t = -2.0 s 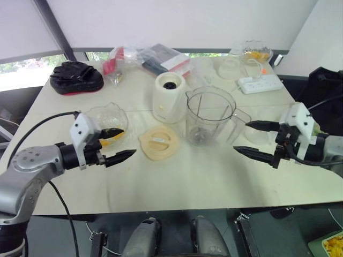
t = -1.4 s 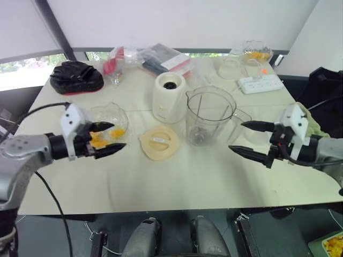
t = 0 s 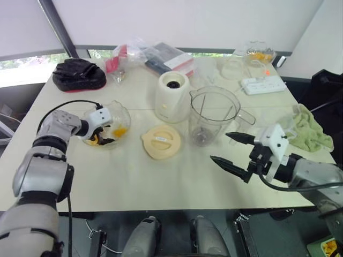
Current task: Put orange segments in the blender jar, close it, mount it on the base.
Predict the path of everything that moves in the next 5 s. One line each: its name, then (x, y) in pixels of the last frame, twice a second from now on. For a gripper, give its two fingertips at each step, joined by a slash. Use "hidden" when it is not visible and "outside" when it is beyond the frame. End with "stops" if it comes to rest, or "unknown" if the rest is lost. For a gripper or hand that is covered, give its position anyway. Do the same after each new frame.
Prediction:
left gripper: (110, 126)/(115, 140) (114, 126)/(118, 138) (118, 125)/(121, 136) (119, 124)/(123, 135) (121, 123)/(124, 133) (119, 125)/(122, 131) (119, 125)/(121, 128) (115, 120)/(117, 123) (108, 106)/(110, 108) (106, 102)/(110, 106) (108, 113)/(115, 120)
right gripper: (225, 134)/(210, 156) (224, 131)/(212, 155) (224, 130)/(213, 154) (224, 130)/(212, 154) (223, 130)/(212, 154) (222, 127)/(211, 152) (220, 128)/(210, 152) (218, 129)/(207, 152) (217, 132)/(206, 155) (219, 134)/(206, 156) (217, 137)/(203, 158)

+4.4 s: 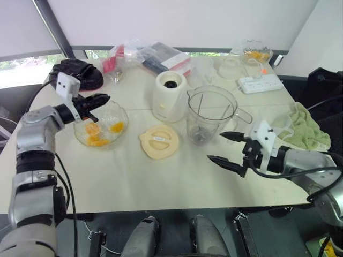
orange segment: (117, 127) (117, 127) (117, 127) (117, 127) (117, 127) (117, 126) (117, 125) (129, 108) (163, 74) (197, 40) (208, 69)
left gripper: (108, 95)/(111, 97) (108, 111)/(114, 118) (110, 122)/(119, 132) (111, 123)/(121, 134) (113, 123)/(121, 132) (114, 124)/(120, 130) (116, 125)/(118, 128) (129, 110)/(131, 112) (163, 76)/(165, 79) (197, 43)/(199, 47) (214, 58)/(216, 68)
right gripper: (219, 134)/(207, 156) (217, 136)/(204, 158) (215, 140)/(201, 160) (217, 138)/(202, 158) (217, 135)/(203, 155) (218, 133)/(203, 154) (219, 131)/(204, 152) (219, 132)/(203, 153) (221, 136)/(205, 155) (224, 139)/(206, 157) (229, 141)/(210, 159)

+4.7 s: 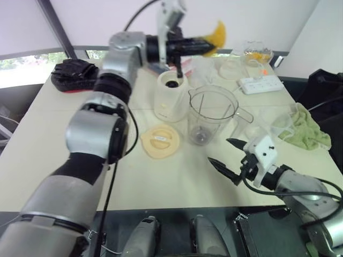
orange segment: (215, 39) (203, 89) (193, 128) stops
translucent measuring cup: (270, 124) (270, 124) (270, 124) (270, 124) (274, 126) (271, 126) (270, 126) (270, 126) (270, 126) (274, 125) (278, 124)
left gripper: (214, 43)/(216, 47) (214, 68)/(217, 82) (212, 81)/(217, 102) (200, 63)/(207, 84) (166, 115)/(174, 133) (170, 126)/(180, 145) (173, 136)/(183, 155) (173, 136)/(184, 155) (173, 136)/(184, 155) (172, 135)/(183, 154) (171, 134)/(182, 153)
right gripper: (226, 139)/(208, 157) (231, 143)/(211, 160) (236, 146)/(215, 162) (252, 144)/(227, 158) (299, 137)/(264, 142) (304, 141)/(278, 142) (306, 143)/(288, 142) (301, 136)/(287, 135) (296, 130)/(286, 130) (293, 130)/(284, 130) (290, 129)/(281, 130)

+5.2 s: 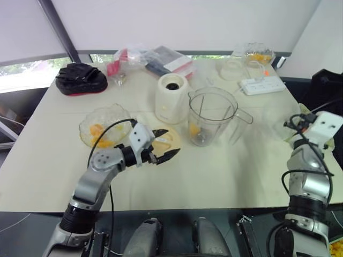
translucent measuring cup: (281, 119) (283, 67) (251, 67) (240, 76) (239, 76) (238, 76) (236, 75) (247, 74) (267, 88) (281, 115) (279, 122)
left gripper: (169, 131)/(181, 149) (166, 124)/(179, 142) (164, 123)/(177, 141) (164, 123)/(177, 141) (164, 124)/(177, 142) (165, 124)/(177, 142) (165, 125)/(177, 144) (166, 126)/(177, 145) (166, 128)/(177, 147) (166, 129)/(177, 148) (164, 130)/(176, 149)
right gripper: (292, 123)/(284, 124) (300, 70)/(294, 72) (276, 52)/(273, 54) (259, 47)/(255, 50) (255, 46)/(251, 50) (251, 45)/(248, 49) (248, 45)/(245, 48) (274, 56)/(271, 60) (290, 82)/(284, 85) (298, 115)/(292, 117) (294, 125)/(288, 125)

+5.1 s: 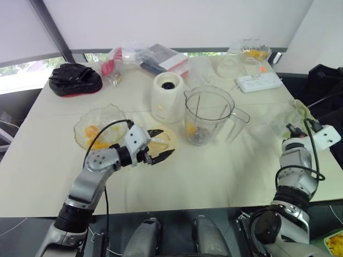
cream blender lid: (160, 143) (160, 143) (160, 143) (160, 143) (160, 143) (162, 142) (162, 142) (162, 142) (163, 142) (165, 137) (167, 132)
left gripper: (164, 131)/(175, 149) (165, 131)/(176, 150) (165, 132)/(176, 150) (165, 133)/(176, 152) (156, 128)/(162, 147) (151, 128)/(150, 147) (158, 133)/(156, 145) (162, 133)/(161, 144) (165, 134)/(165, 144) (166, 129)/(167, 138) (168, 125)/(170, 133)
right gripper: (293, 125)/(287, 125) (292, 129)/(286, 130) (299, 134)/(288, 138) (296, 138)/(282, 135) (267, 136)/(256, 140) (238, 134)/(230, 143) (232, 140)/(223, 150) (233, 146)/(223, 156) (238, 145)/(228, 155) (251, 142)/(234, 149) (264, 139)/(240, 144)

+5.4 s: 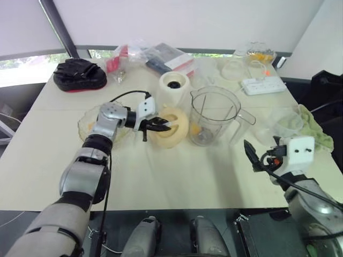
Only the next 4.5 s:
orange segment: (196, 129) (194, 129) (193, 130) (192, 131) (194, 132) (182, 135) (163, 141) (160, 141) (161, 140) (165, 140)
clear blender jar: (215, 116) (213, 115) (212, 115) (212, 116) (213, 116) (198, 119) (174, 124) (169, 123) (171, 123) (175, 123)
translucent measuring cup: (279, 125) (276, 124) (275, 123) (275, 123) (275, 123) (272, 122) (268, 119) (267, 119) (267, 119) (271, 121)
cream blender lid: (169, 127) (163, 125) (157, 123) (156, 123) (153, 119) (154, 99) (161, 85) (171, 93) (169, 108) (173, 113)
left gripper: (169, 122)/(171, 128) (163, 119)/(165, 126) (157, 118)/(160, 124) (155, 117)/(158, 124) (151, 114)/(155, 121) (153, 93)/(156, 101) (161, 77)/(163, 87) (174, 86)/(174, 96) (173, 102)/(171, 111) (178, 107)/(175, 115)
right gripper: (274, 136)/(244, 140) (262, 129)/(236, 129) (252, 124)/(231, 121) (244, 119)/(234, 118) (241, 116)/(236, 116) (226, 115)/(221, 115) (202, 116)/(197, 117) (198, 115)/(193, 116) (200, 116)/(194, 116) (204, 117)/(199, 117)

